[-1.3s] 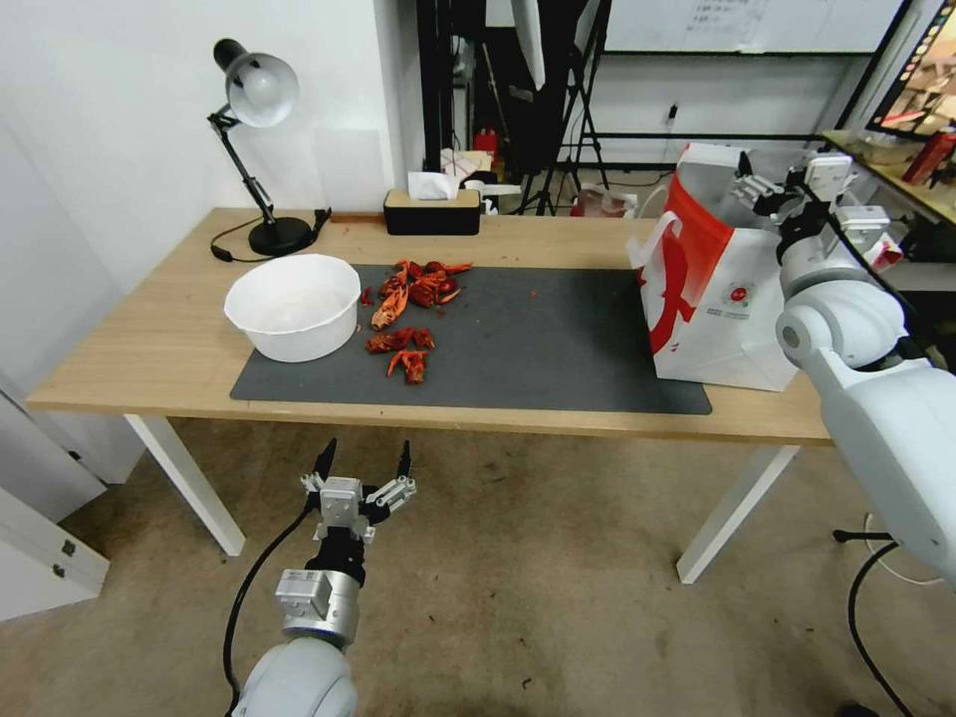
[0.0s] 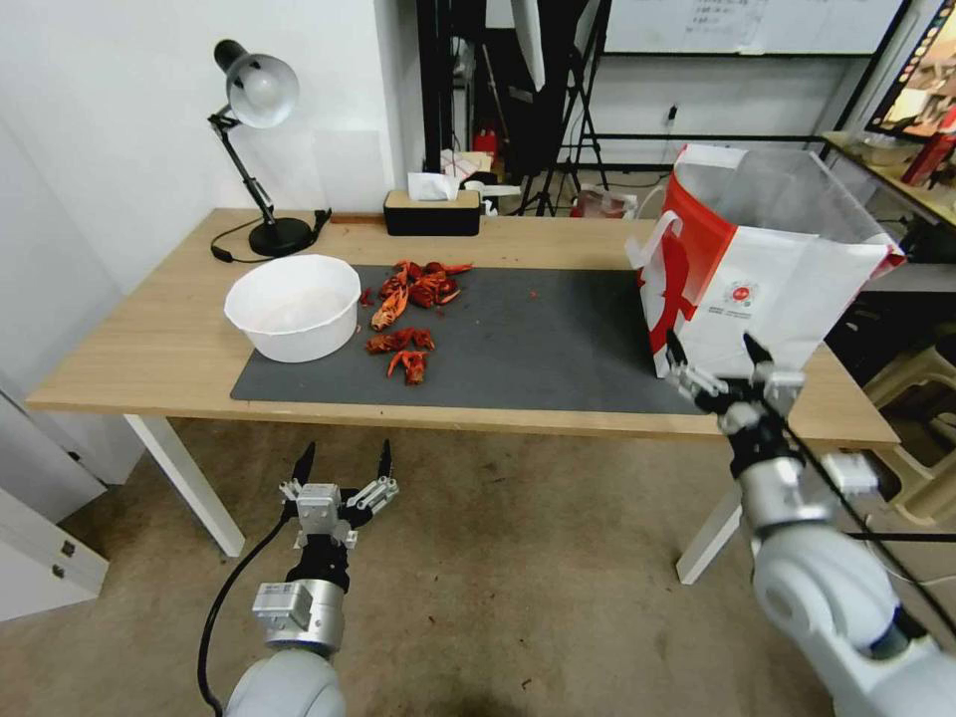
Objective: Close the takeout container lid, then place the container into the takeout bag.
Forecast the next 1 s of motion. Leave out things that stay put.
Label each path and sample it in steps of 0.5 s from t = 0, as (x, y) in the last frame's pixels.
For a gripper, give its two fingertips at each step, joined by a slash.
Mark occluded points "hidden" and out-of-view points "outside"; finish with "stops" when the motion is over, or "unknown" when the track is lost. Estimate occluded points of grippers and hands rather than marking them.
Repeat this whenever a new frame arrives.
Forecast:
robot's right gripper: (745, 335)/(671, 332) (741, 400)/(667, 394) (720, 441)/(649, 437)

